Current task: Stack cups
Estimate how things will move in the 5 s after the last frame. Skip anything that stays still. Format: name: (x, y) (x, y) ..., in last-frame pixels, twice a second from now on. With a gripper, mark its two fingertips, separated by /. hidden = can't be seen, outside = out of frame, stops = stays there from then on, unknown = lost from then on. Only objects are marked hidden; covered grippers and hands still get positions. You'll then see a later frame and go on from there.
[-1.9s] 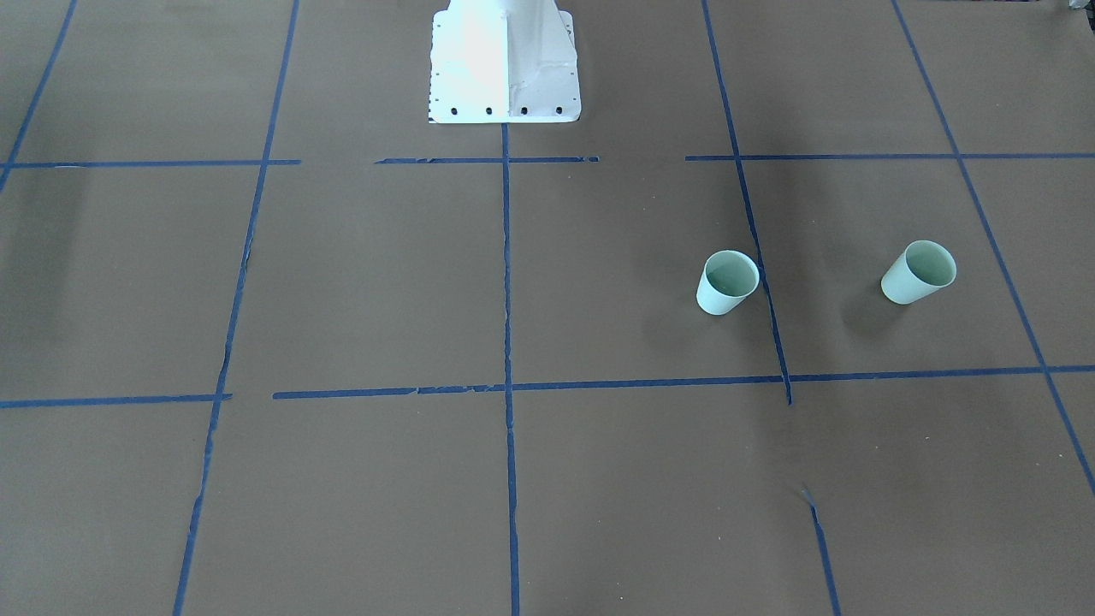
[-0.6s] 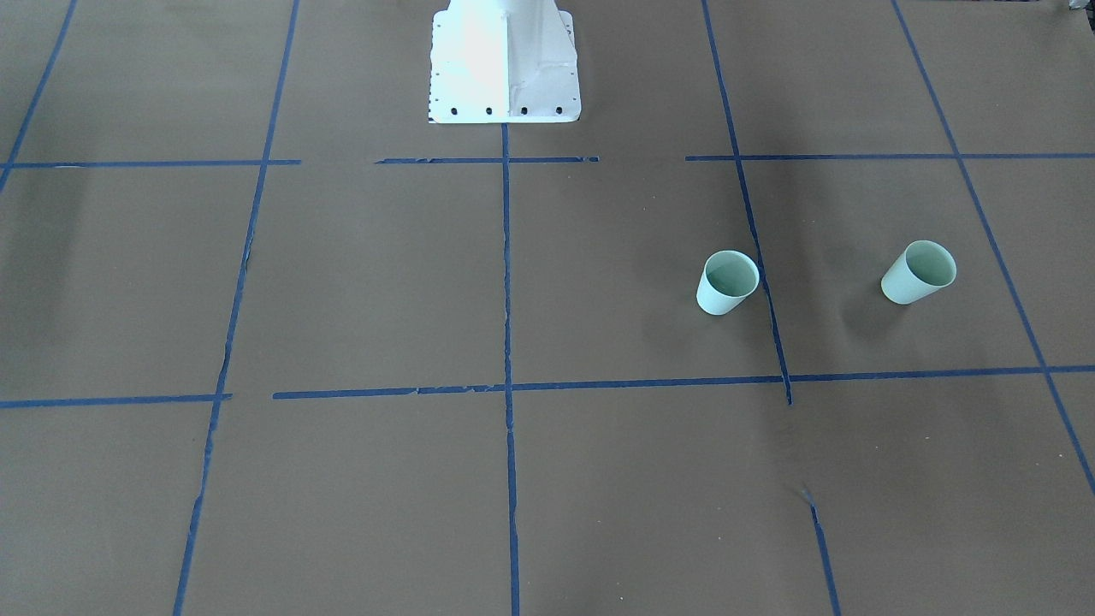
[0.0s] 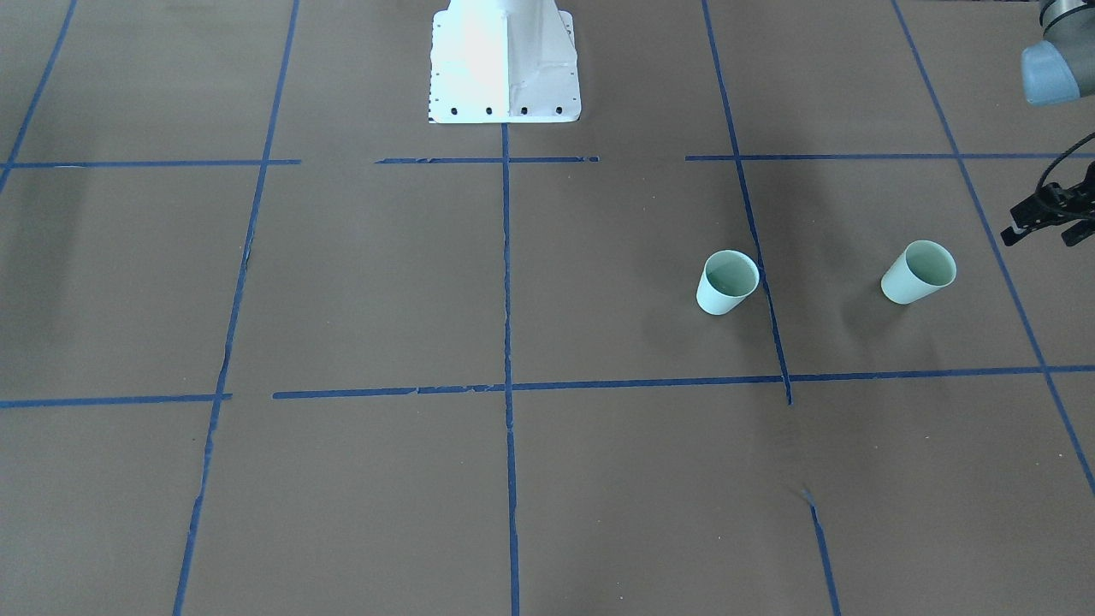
mint green cup: (919, 272) (919, 272) (919, 272) (919, 272) (919, 272) (897, 256) (839, 261) (786, 267) (761, 264) (745, 264) (740, 268)
robot's left gripper: (1064, 241)/(1008, 240) (1005, 254)/(950, 256) (995, 261)/(942, 265) (977, 271)/(931, 274) (948, 273)/(926, 274) (918, 258)/(916, 258) (873, 258)/(871, 259) (786, 260)/(785, 261) (764, 255)/(762, 256) stops

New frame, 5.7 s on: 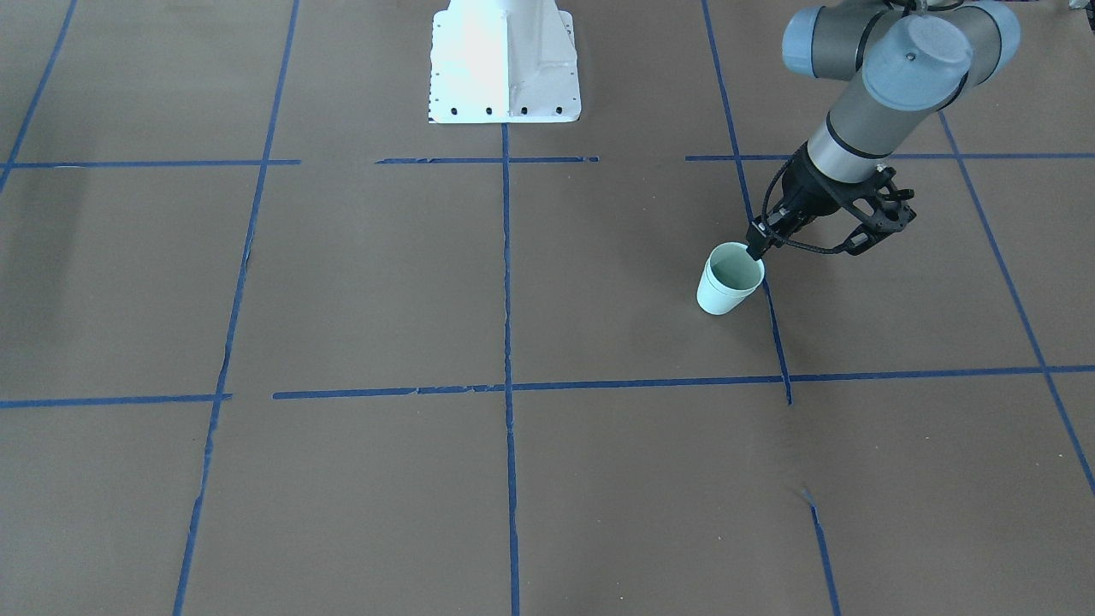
robot's left gripper: (770, 246)/(754, 255) (857, 253)/(804, 269) outside/(1029, 265) outside outside outside outside outside outside stops

